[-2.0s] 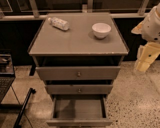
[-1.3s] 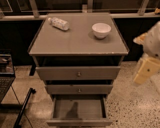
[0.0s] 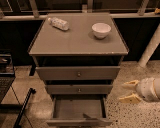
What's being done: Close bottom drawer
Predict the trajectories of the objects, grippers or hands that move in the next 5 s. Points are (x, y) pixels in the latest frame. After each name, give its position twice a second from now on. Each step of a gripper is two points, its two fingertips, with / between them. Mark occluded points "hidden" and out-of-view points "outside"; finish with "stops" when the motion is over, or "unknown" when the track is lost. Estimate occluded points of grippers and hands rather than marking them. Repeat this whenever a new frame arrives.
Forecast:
robot gripper with yellow fingers: (122, 86)/(118, 99) (120, 89)/(118, 97) (118, 92)/(118, 94) (112, 99)/(111, 101) (106, 102)/(106, 103) (106, 103)/(105, 105) (104, 105)/(104, 107) (105, 113)/(104, 114) (105, 119)/(105, 120) (105, 122)/(105, 124) (104, 123)/(104, 125)

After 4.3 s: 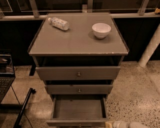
gray wooden drawer with knob: (80, 110) (80, 110) (80, 110) (80, 110) (80, 110) (80, 108) (80, 106) (80, 103) (80, 102) (80, 101) (80, 100)
robot gripper with yellow fingers: (106, 122)/(105, 123) (105, 123)/(104, 124) (104, 124)/(103, 125) (103, 125)/(103, 126) (102, 125)/(102, 126) (101, 122)/(100, 124) (98, 120)/(98, 121) (97, 117)/(97, 118) (97, 115)/(97, 117) (97, 115)/(97, 116) (96, 113)/(96, 114)

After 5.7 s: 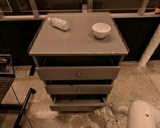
gray wooden drawer with knob: (80, 97) (80, 96) (80, 95) (80, 93) (80, 91) stops
robot gripper with yellow fingers: (94, 111)/(94, 112) (94, 108)/(94, 109) (94, 106)/(94, 108) (94, 104)/(94, 105) (94, 101)/(94, 102) (94, 99)/(94, 101) (94, 99)/(94, 101) (94, 101)/(94, 102) (96, 107)/(96, 108) (99, 109)/(99, 111) (101, 108)/(98, 112)

